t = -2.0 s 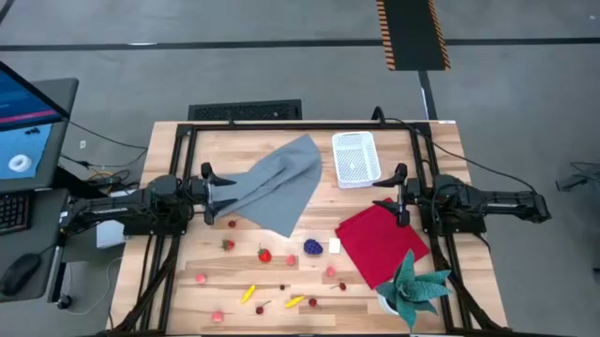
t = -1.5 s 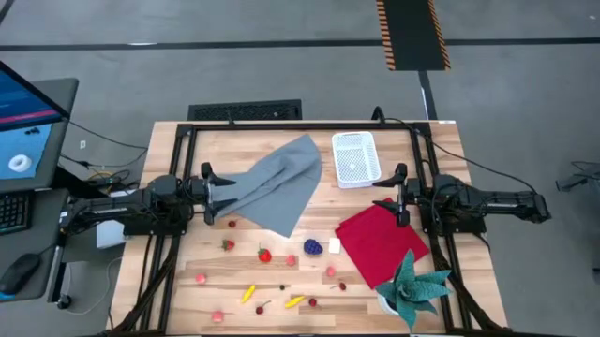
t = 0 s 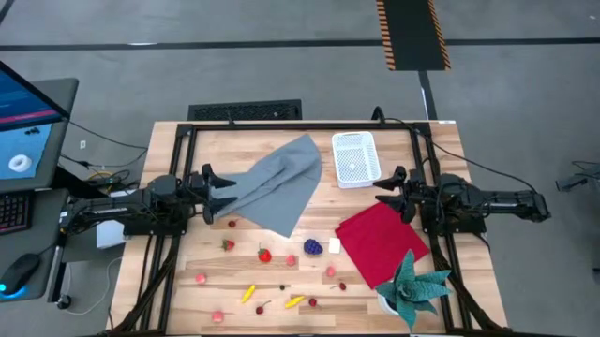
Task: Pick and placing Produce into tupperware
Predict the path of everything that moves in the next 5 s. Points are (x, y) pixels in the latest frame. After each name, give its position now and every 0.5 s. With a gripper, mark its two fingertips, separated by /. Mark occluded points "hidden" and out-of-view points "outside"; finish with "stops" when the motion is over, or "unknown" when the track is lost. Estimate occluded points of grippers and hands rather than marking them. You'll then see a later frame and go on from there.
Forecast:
purple grape bunch: (313, 247) (313, 247) (313, 247) (313, 247) (313, 247) hidden hidden hidden (334, 247) stops
robot's left gripper: (237, 183)/(238, 197) (236, 180)/(238, 191) (231, 175)/(229, 187) (232, 178)/(232, 192) (239, 189)/(237, 203) (239, 200)/(235, 215) (239, 210)/(233, 225) stops
robot's right gripper: (375, 196)/(373, 183) (376, 188)/(375, 177) (391, 198)/(383, 183) (355, 211)/(354, 194) (325, 237)/(326, 219) (311, 255)/(312, 237) (308, 259)/(311, 242) (313, 255)/(317, 238) (323, 247)/(331, 232) (327, 248)/(337, 235) (328, 255)/(344, 242)

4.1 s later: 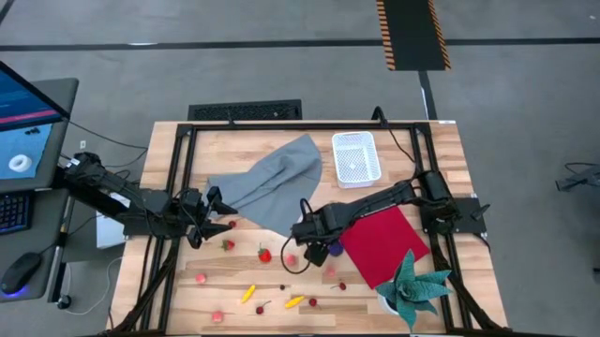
purple grape bunch: (334, 247) (335, 248) (335, 248) (333, 250) (331, 251) (331, 253) (329, 253) (327, 247) (332, 215) (339, 178) hidden
robot's right gripper: (322, 249)/(330, 235) (328, 247)/(339, 233) (325, 255)/(342, 243) (325, 256)/(343, 245) (322, 257)/(339, 247) (323, 257)/(338, 248) (323, 264)/(337, 256) (318, 254)/(331, 245) (326, 222)/(340, 211) (331, 178)/(347, 170) (342, 162)/(357, 156)

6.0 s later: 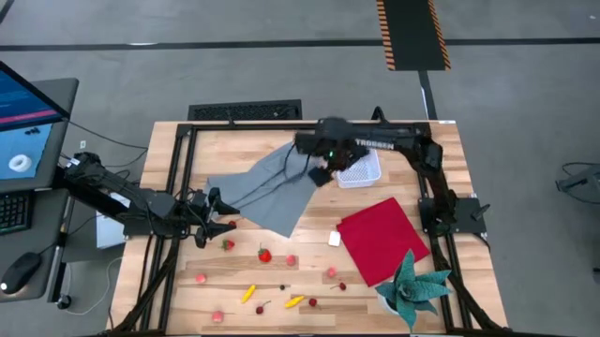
robot's right gripper: (332, 181)/(347, 170) (302, 244)/(310, 225) (310, 271)/(319, 249) (324, 280)/(328, 255) (326, 272)/(332, 249) (333, 271)/(339, 250) (329, 296)/(332, 274) (321, 305)/(324, 283) (330, 303)/(332, 283) stops

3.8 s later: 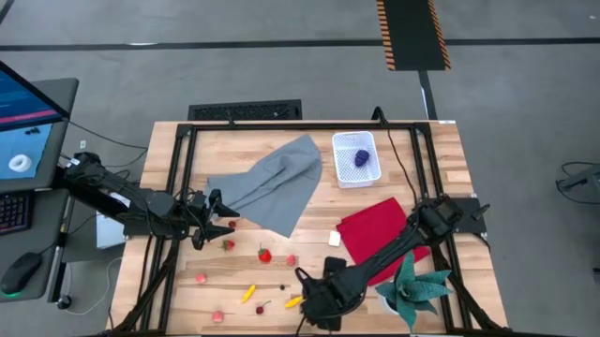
robot's right gripper: (327, 304)/(329, 283) (332, 302)/(333, 283) (332, 300)/(333, 282) (331, 296)/(332, 285) (336, 291)/(336, 283) (336, 288)/(336, 288) (331, 273)/(331, 273) (328, 234)/(328, 234) (338, 160)/(338, 160) (342, 139)/(342, 139) (338, 150)/(338, 150)

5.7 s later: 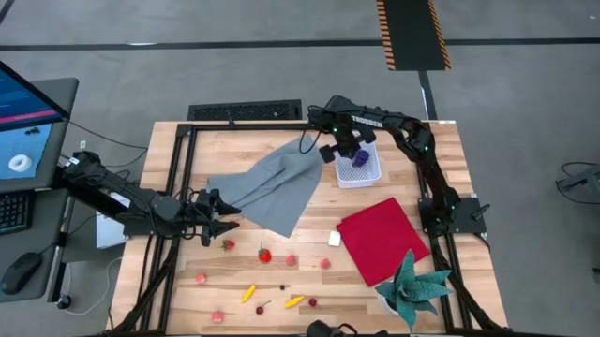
robot's left gripper: (242, 212)/(240, 225) (242, 211)/(240, 224) (242, 211)/(240, 224) (242, 211)/(240, 224) (241, 212)/(238, 226) (241, 214)/(238, 229) (241, 208)/(242, 215) (247, 223)/(252, 232) (258, 236)/(264, 246) (261, 241)/(266, 248) (270, 243)/(270, 243)
robot's right gripper: (352, 159)/(353, 158) (348, 159)/(354, 155) (331, 154)/(337, 148) (305, 211)/(310, 202) (322, 247)/(324, 234) (356, 257)/(356, 245) (358, 246)/(358, 235) (359, 238)/(360, 227) stops

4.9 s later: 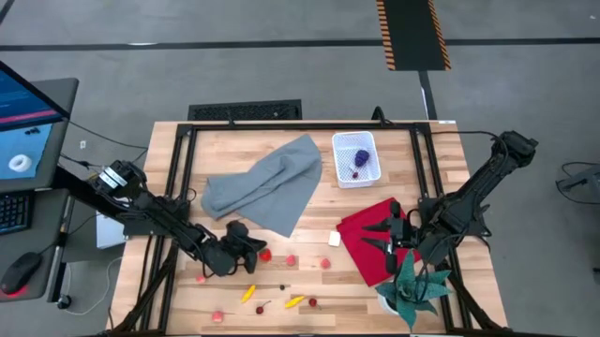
bright red strawberry: (264, 254) (277, 242) (307, 220) (321, 175) (331, 152) (344, 159) (343, 163) stops
robot's left gripper: (267, 243)/(267, 243) (282, 236)/(282, 236) (314, 213)/(314, 213) (325, 158)/(325, 158) (341, 142)/(341, 142) (353, 152)/(353, 152) (347, 149)/(351, 152) (355, 139)/(359, 146) (333, 138)/(332, 151) (294, 179)/(287, 197) (266, 218)/(258, 235)
robot's right gripper: (360, 239)/(362, 229) (360, 239)/(362, 229) (360, 239)/(361, 229) (360, 239)/(361, 229) (360, 239)/(362, 229) (361, 240)/(362, 230) (361, 240)/(362, 230) (359, 241)/(359, 231) (351, 238)/(350, 226) (333, 227)/(333, 216) (333, 234)/(337, 222)

